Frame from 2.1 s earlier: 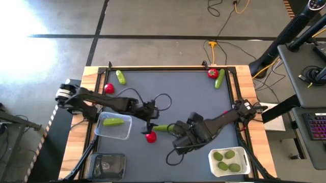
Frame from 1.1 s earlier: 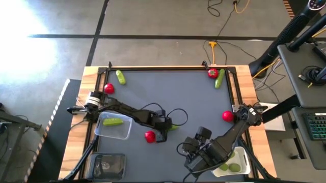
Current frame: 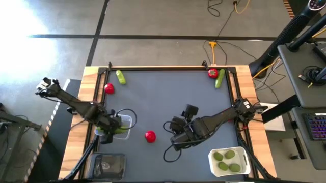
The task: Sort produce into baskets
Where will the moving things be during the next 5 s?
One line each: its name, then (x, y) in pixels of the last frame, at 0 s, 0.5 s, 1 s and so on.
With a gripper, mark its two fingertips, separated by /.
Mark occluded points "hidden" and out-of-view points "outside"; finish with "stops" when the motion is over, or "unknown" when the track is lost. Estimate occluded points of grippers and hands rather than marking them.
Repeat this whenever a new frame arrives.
short light green cucumber: (121, 77) (121, 77) hidden hidden hidden (121, 77) (121, 77) (123, 74) (123, 86) (116, 115) (114, 119)
robot's left gripper: (115, 130)/(114, 134) (115, 126)/(116, 131) (117, 117)/(119, 126) (116, 74)/(125, 76) (114, 75)/(122, 73) (116, 80)/(124, 78) (119, 80)/(126, 78) (120, 78)/(124, 77) (124, 88)/(127, 92) (112, 118)/(111, 123) (108, 120)/(108, 126)
robot's right gripper: (177, 124)/(181, 116) (175, 124)/(179, 115) (177, 117)/(182, 108) (179, 113)/(185, 105) (178, 123)/(184, 114) (177, 123)/(183, 115) (177, 122)/(183, 114) (177, 122)/(183, 114) (176, 115)/(182, 108) (175, 109)/(181, 102) (176, 115)/(181, 107)

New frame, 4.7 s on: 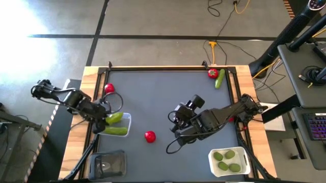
long green cucumber: (220, 79) (220, 79) (220, 79) (220, 79) (220, 79) (220, 79) (220, 79) (220, 79) (220, 79) (219, 80) (212, 89)
robot's left gripper: (108, 119)/(109, 124) (108, 120)/(109, 127) (109, 122)/(109, 128) (110, 119)/(109, 127) (117, 110)/(118, 120) (125, 89)/(129, 98) (129, 88)/(135, 96) (133, 73)/(139, 80) (136, 72)/(142, 80) (136, 72)/(142, 79) (138, 74)/(144, 82)
robot's right gripper: (175, 111)/(181, 104) (177, 118)/(181, 110) (175, 117)/(180, 107) (178, 120)/(182, 111) (177, 107)/(183, 99) (185, 74)/(193, 70) (207, 77)/(215, 74) (212, 82)/(222, 80) (214, 83)/(222, 81) (213, 83)/(219, 83) (210, 93)/(216, 93)

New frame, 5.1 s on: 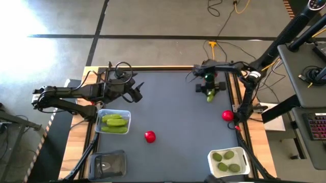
long green cucumber: (211, 91) (193, 101) (173, 108) (147, 107) (150, 110) (151, 111) (145, 110) (131, 112) (117, 113) (116, 115) (119, 117)
robot's left gripper: (138, 74)/(144, 82) (137, 74)/(143, 82) (117, 66)/(124, 74) (115, 78)/(117, 87) (130, 100)/(131, 107) (143, 109)/(143, 117) (151, 107)/(151, 114) (141, 105)/(142, 110) (112, 112)/(113, 116) (109, 117)/(111, 121) (108, 112)/(111, 117)
robot's right gripper: (208, 96)/(213, 96) (186, 108)/(192, 107) (169, 114)/(173, 112) (142, 112)/(144, 108) (159, 121)/(160, 117) (160, 119)/(161, 115) (158, 117)/(159, 113) (161, 117)/(163, 109) (157, 108)/(161, 99) (156, 108)/(159, 100) (158, 100)/(163, 91)

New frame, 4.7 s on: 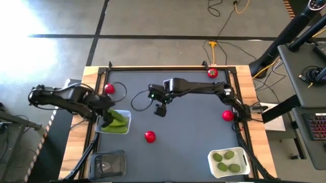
long green cucumber: (116, 115) (121, 118) (124, 120) stops
robot's left gripper: (112, 114)/(114, 119) (109, 112)/(111, 118) (125, 115)/(127, 120) (134, 125)/(134, 130) (144, 136)/(144, 141) (145, 137)/(145, 143) (144, 135)/(144, 143) (152, 129)/(148, 140) (154, 135)/(147, 144) (154, 135)/(149, 143) (151, 133)/(147, 142)
robot's right gripper: (159, 106)/(162, 97) (158, 101)/(162, 91) (149, 110)/(152, 101) (154, 128)/(155, 118) (168, 141)/(169, 131) (175, 139)/(178, 130) (174, 138)/(179, 129) (176, 138)/(181, 131) (177, 140)/(183, 132) (176, 137)/(182, 130) (176, 137)/(181, 129)

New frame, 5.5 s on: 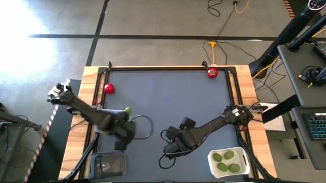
robot's left gripper: (128, 128)/(128, 138) (112, 155)/(113, 165) (116, 161)/(117, 172) (118, 156)/(120, 170) (119, 144)/(126, 155) (128, 119)/(134, 126) (111, 85)/(119, 87) (103, 81)/(111, 81) (101, 88)/(110, 85) (104, 89)/(113, 85) (105, 93)/(113, 91)
robot's right gripper: (177, 138)/(181, 130) (177, 140)/(181, 132) (177, 145)/(182, 137) (178, 145)/(181, 137) (177, 143)/(180, 134) (178, 130)/(182, 122) (187, 94)/(193, 88) (173, 73)/(177, 66) (174, 67)/(177, 60) stops

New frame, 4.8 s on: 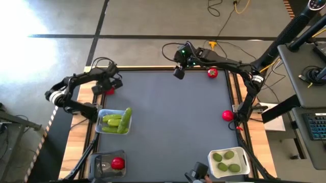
red tomato: (110, 90) (110, 90) (112, 90) (123, 73) (118, 102) (113, 132) (110, 149) hidden hidden hidden (106, 162)
robot's left gripper: (105, 93)/(114, 89) (105, 93)/(113, 92) (108, 91)/(115, 92) (120, 72)/(127, 74) (122, 110)/(126, 116) (108, 140)/(113, 147) (106, 153)/(109, 161) (100, 156)/(102, 165) (101, 155)/(104, 165) (103, 154)/(105, 165) (101, 156)/(105, 168)
robot's right gripper: (174, 68)/(177, 62) (173, 69)/(176, 63) (172, 73)/(176, 68) (166, 87)/(171, 82) (170, 112)/(173, 104) (178, 139)/(181, 131) (177, 136)/(182, 130) (172, 136)/(178, 131) (168, 133)/(174, 128) (168, 134)/(174, 129) (195, 135)/(200, 127)

